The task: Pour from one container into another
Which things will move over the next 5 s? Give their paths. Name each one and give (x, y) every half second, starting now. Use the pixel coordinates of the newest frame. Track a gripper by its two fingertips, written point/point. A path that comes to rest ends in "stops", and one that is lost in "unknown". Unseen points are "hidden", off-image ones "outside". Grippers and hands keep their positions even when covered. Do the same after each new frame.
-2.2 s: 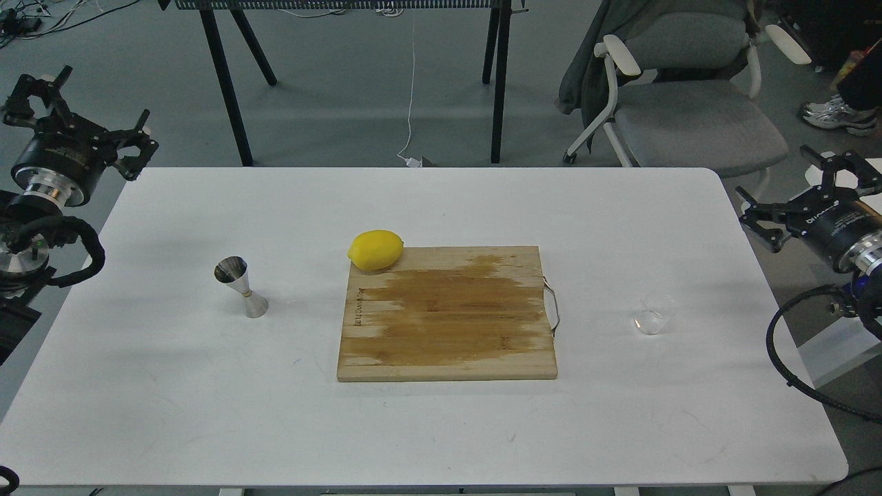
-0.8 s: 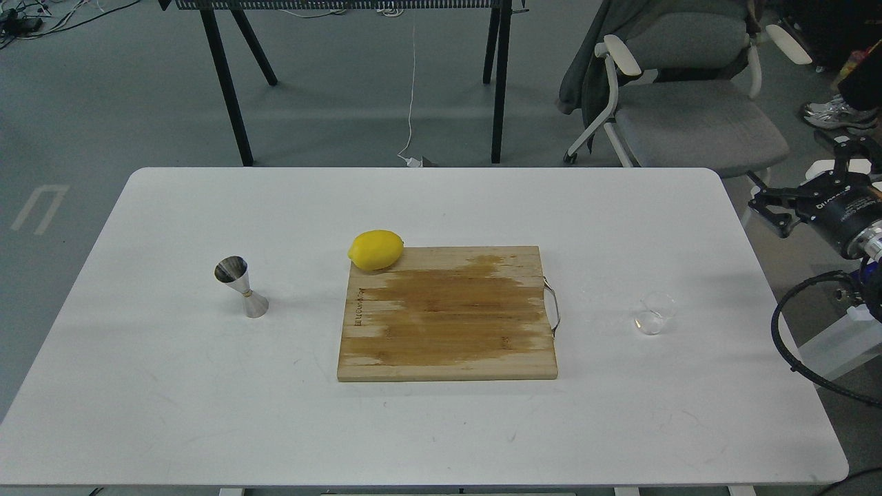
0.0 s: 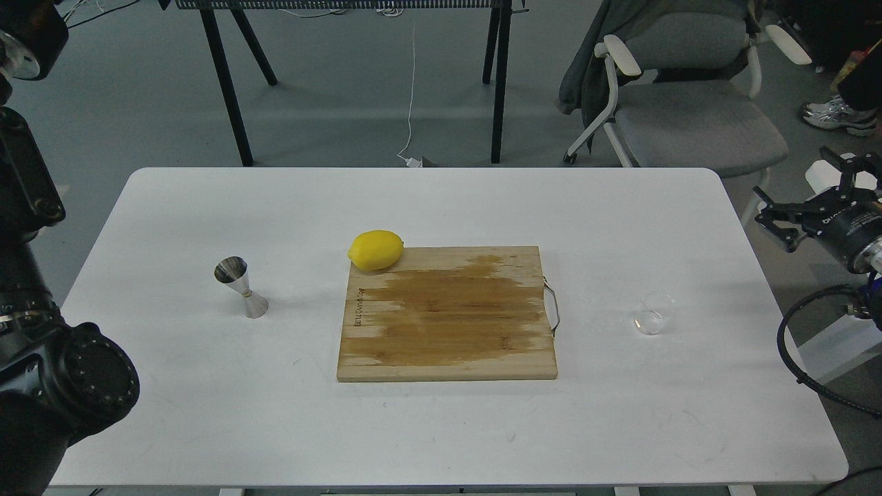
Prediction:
steel jigger: (241, 287) (241, 287) (241, 287) (241, 287) (241, 287) (241, 287) (241, 287) (241, 287) (241, 287) (242, 281) (241, 205)
robot's left gripper: outside (35, 27)/outside (147, 127)/(92, 134) (130, 177)/(66, 175) (193, 245)/(132, 234) (229, 312)/(175, 303) (275, 303)/(225, 295) (281, 293)/(233, 288) (287, 269)/(246, 265) (262, 269)/(258, 269) (255, 217)/(252, 216)
robot's right gripper: (824, 153)/(761, 189) (829, 167)/(766, 202) (833, 180)/(771, 213) (834, 186)/(773, 219) (834, 193)/(773, 226) (835, 196)/(774, 228) (842, 198)/(781, 230) (849, 203)/(787, 235) (854, 204)/(792, 237) stops

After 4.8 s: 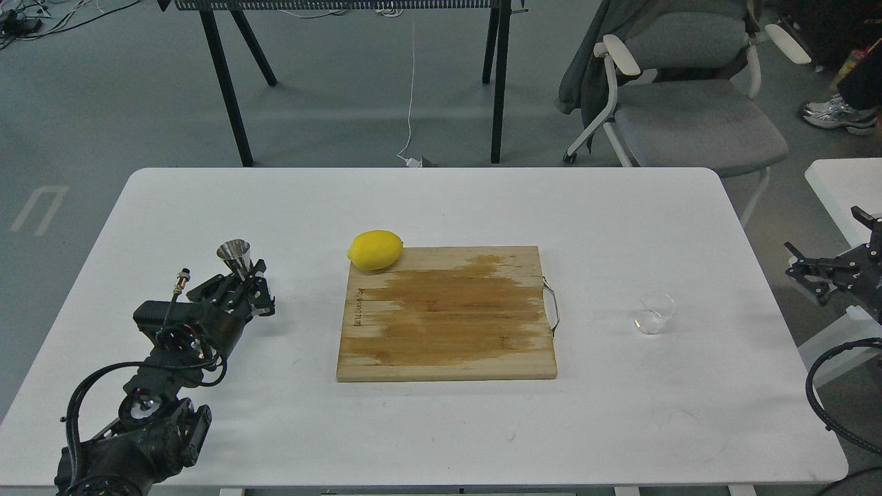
steel jigger: (244, 271) (237, 93) (259, 75) (295, 17) (399, 107) (451, 207) (433, 257) (428, 276) (425, 283) (422, 289) (417, 291)
robot's left gripper: (257, 261)/(254, 261) (262, 79)/(259, 78) (287, 63)/(283, 62) outside (443, 113)/(433, 110) (484, 220)/(481, 217) (452, 259)/(449, 257) (452, 275)/(447, 271) (449, 288)/(446, 285) (443, 289)/(439, 286) (439, 277)/(435, 275)
robot's right gripper: (855, 211)/(793, 243) (856, 210)/(793, 241) (856, 213)/(794, 244) (860, 216)/(797, 247) (858, 217)/(796, 248) (856, 219)/(794, 251) (853, 227)/(792, 258) stops

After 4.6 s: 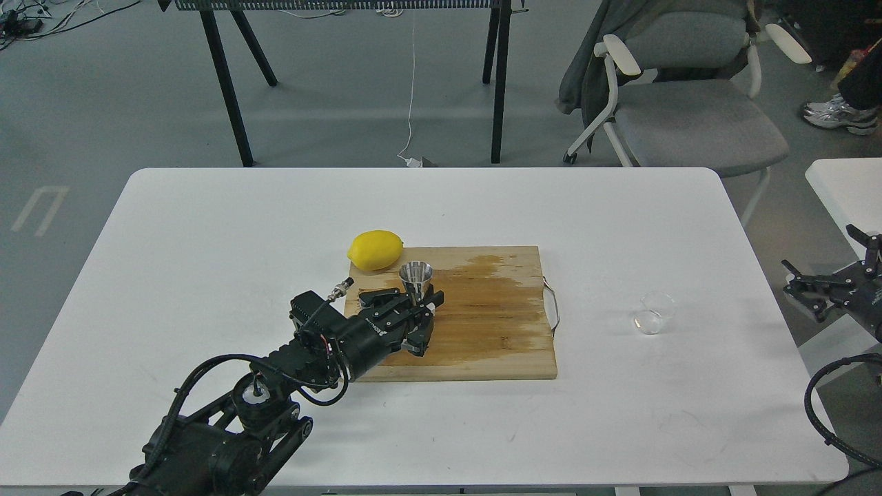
robot's left gripper: (437, 294)/(433, 291) (441, 277)/(434, 272) (444, 280)/(431, 271) (447, 282)/(428, 268) (448, 284)/(426, 267) (452, 288)/(420, 264) (455, 288)/(420, 261) (448, 274)/(411, 248) (430, 245)/(390, 232) outside/(97, 8) outside
robot's right gripper: (850, 229)/(790, 260) (849, 230)/(789, 261) (850, 230)/(790, 261) (850, 230)/(790, 261) (851, 230)/(790, 261) (851, 232)/(790, 263) (852, 234)/(792, 264) (852, 234)/(792, 265) (856, 231)/(795, 262) (848, 204)/(787, 239) (861, 157)/(795, 197)

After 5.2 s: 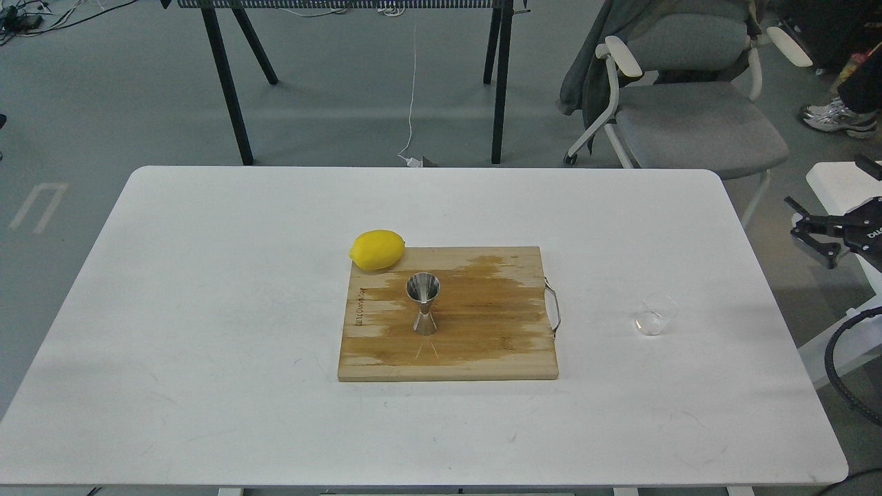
robot's left gripper: outside outside outside outside outside outside/(28, 190) (16, 142)/(79, 180) (5, 183)/(68, 218) (10, 187)/(72, 221) stops
robot's right gripper: (854, 162)/(789, 199) (846, 175)/(781, 209) (856, 180)/(790, 214) (864, 186)/(798, 220) (821, 200)/(760, 235) (796, 234)/(739, 268) (783, 261)/(728, 293) (756, 278)/(702, 306) (731, 305)/(681, 324) (710, 312)/(663, 328) (688, 316)/(643, 332)

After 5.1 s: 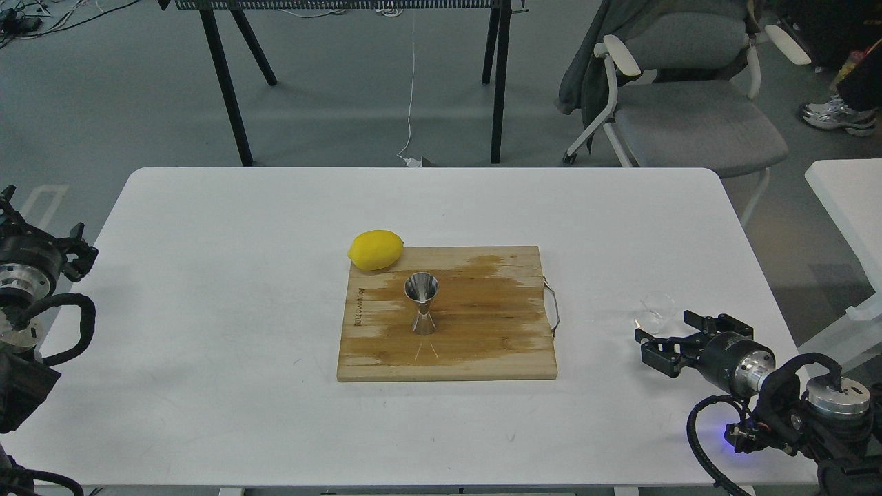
small clear glass cup: (653, 314) (653, 314) (650, 311) (612, 252) (525, 207) (477, 230) (433, 252) (421, 257) stops
robot's left gripper: (12, 193)/(74, 227) (10, 196)/(72, 230) (9, 199)/(71, 233) (5, 201)/(67, 235) (5, 202)/(67, 236) (24, 209)/(84, 242) (21, 209)/(80, 242) (19, 212)/(78, 245) (10, 215)/(71, 248) stops
robot's right gripper: (680, 315)/(635, 331) (660, 304)/(632, 314) (650, 307)/(636, 312) (625, 263)/(612, 271) (512, 191)/(504, 209) (445, 228)/(446, 245) (424, 232)/(429, 248) (405, 240)/(412, 254) (399, 244)/(408, 257) (401, 245)/(410, 257) (407, 239)/(417, 251)

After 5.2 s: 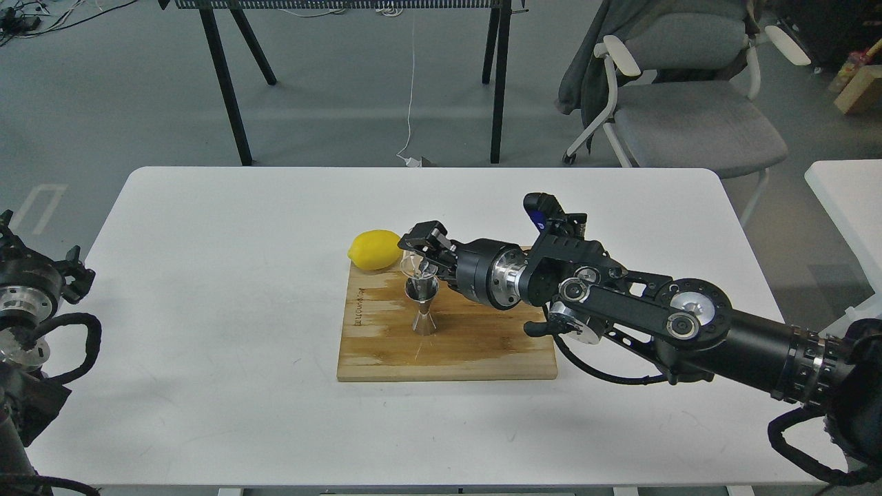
small clear glass cup: (419, 260) (418, 258) (415, 254) (420, 255) (429, 238) (442, 214) (503, 187) (623, 197) (680, 261) (678, 290) (673, 291)
robot's left gripper: (9, 216)/(70, 249) (9, 219)/(69, 252) (3, 220)/(64, 253) (2, 220)/(63, 253) (2, 220)/(63, 253) (3, 221)/(64, 253) (2, 222)/(63, 254) outside/(57, 254) outside/(41, 245) outside/(44, 251) outside/(32, 249)
robot's right gripper: (406, 245)/(417, 256) (404, 249)/(415, 258) (401, 247)/(414, 255) (407, 252)/(420, 259) (408, 251)/(421, 258) (406, 220)/(417, 232) (515, 154)/(508, 172) (653, 185)/(637, 192) (690, 257)/(673, 259) (688, 281)/(669, 284) (684, 284)/(661, 287)

